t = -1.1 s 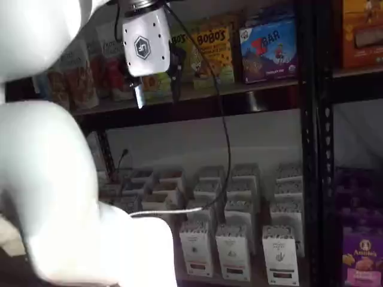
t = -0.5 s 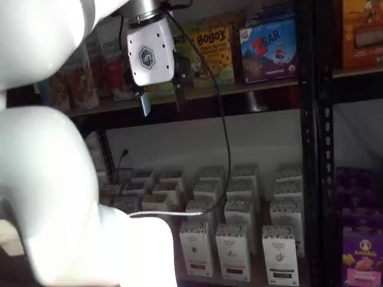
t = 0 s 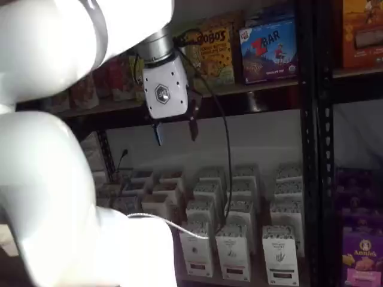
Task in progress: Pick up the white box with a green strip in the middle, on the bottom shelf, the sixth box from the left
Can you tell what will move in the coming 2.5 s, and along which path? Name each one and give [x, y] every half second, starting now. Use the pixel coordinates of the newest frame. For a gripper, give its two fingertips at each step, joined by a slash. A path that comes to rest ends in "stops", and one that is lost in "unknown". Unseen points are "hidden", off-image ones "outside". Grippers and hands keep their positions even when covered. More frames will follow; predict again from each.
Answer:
gripper: [163, 141]/[194, 136] [181, 176]/[209, 174] [198, 209]/[226, 207] [212, 225]/[238, 223] [222, 233]/[247, 232] [229, 237]/[253, 236]

